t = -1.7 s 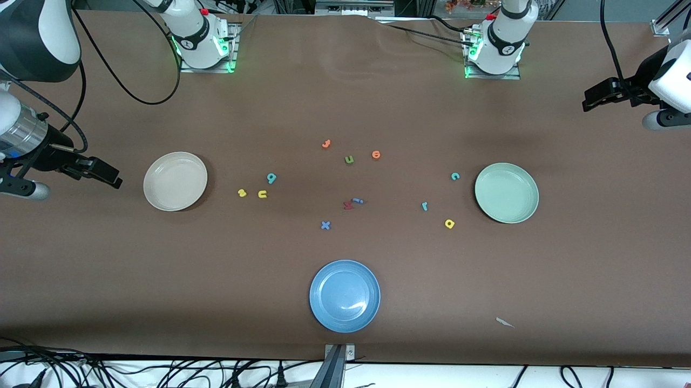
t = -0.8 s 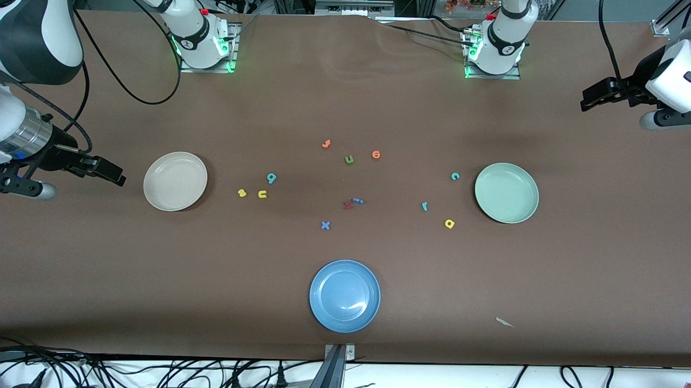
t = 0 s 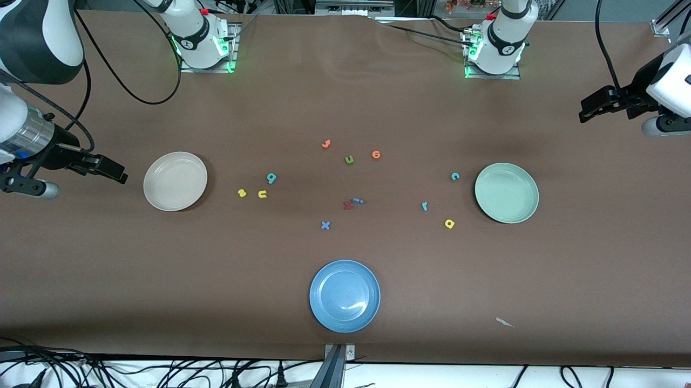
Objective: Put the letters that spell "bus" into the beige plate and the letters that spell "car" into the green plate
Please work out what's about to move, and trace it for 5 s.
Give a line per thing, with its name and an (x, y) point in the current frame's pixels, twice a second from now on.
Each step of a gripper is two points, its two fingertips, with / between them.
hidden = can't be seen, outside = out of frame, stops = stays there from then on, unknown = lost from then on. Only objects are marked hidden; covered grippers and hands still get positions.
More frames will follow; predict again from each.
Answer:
robot's left gripper: (582, 118)/(626, 115) (546, 142)/(585, 142) (497, 164)/(533, 167) (454, 179)/(486, 184) (439, 188)/(468, 194) (418, 199)/(446, 204) (412, 203)/(439, 207) (407, 202)/(431, 205) (415, 205)/(422, 206) (419, 206)/(425, 207) (472, 204)/(478, 205)
robot's right gripper: (89, 172)/(124, 180) (91, 170)/(125, 178) (103, 171)/(136, 180) (166, 183)/(194, 193) (206, 192)/(235, 197) (221, 194)/(250, 193) (221, 196)/(248, 191) (223, 195)/(248, 190) (227, 197)/(248, 193) (230, 197)/(249, 193) (237, 197)/(243, 196)

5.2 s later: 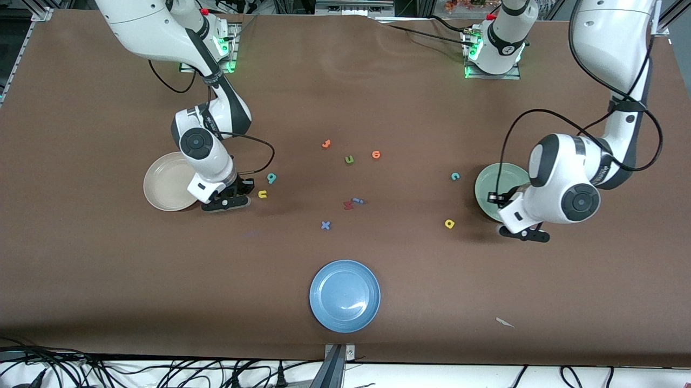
robot's left gripper: (494, 200)/(500, 201) (493, 187)/(510, 190) (460, 181)/(481, 185) (441, 175)/(462, 179) (447, 172)/(467, 176) (447, 173)/(466, 177) (447, 177)/(460, 180) (450, 178)/(458, 179) (462, 180)/(470, 182) (478, 187)/(487, 188) (488, 193)/(496, 194)
robot's right gripper: (236, 197)/(243, 196) (189, 198)/(196, 198) (151, 187)/(158, 187) (146, 187)/(174, 190) (200, 192)/(228, 200) (239, 197)/(266, 201) (250, 194)/(275, 196) (255, 195)/(272, 197) (258, 197)/(266, 198) (214, 200)/(222, 202) (170, 185)/(179, 186)

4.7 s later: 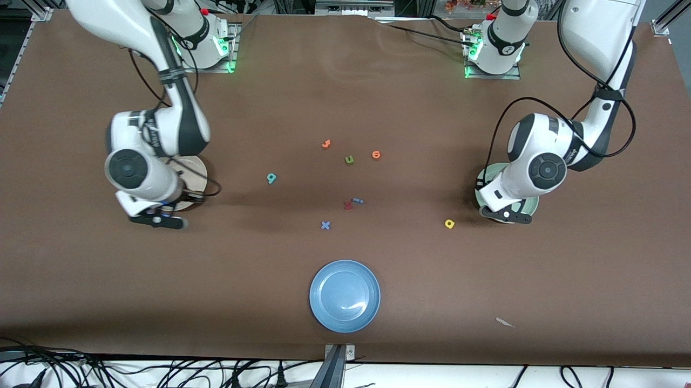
teal letter b: (271, 178) (271, 178) (271, 178) (271, 178) (271, 178) hidden hidden hidden hidden (252, 182) (217, 178)
robot's left gripper: (485, 191)/(494, 192) (485, 192)/(499, 195) (473, 193)/(494, 197) (446, 208)/(466, 213) (444, 219)/(464, 224) (440, 221)/(460, 226) (438, 219)/(457, 224) (443, 222)/(452, 224) (463, 216)/(472, 219) (505, 195)/(514, 198) (503, 184)/(528, 192)
robot's right gripper: (185, 197)/(194, 199) (174, 181)/(183, 183) (166, 180)/(192, 185) (228, 176)/(255, 188) (255, 178)/(277, 193) (261, 177)/(279, 191) (264, 179)/(278, 189) (270, 179)/(279, 186) (272, 182)/(277, 187) (239, 184)/(245, 188) (155, 178)/(163, 181)

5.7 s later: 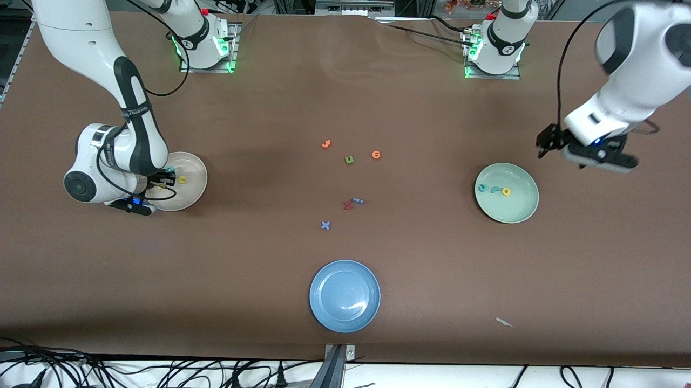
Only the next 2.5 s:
robot's left gripper: (541, 155)/(578, 165) (594, 102)/(642, 111) (616, 110)/(665, 118) stops
robot's right gripper: (165, 172)/(173, 174) (133, 174)/(160, 181) (63, 179)/(99, 186) (15, 161)/(55, 167) outside/(36, 152) (16, 152)/(62, 156)

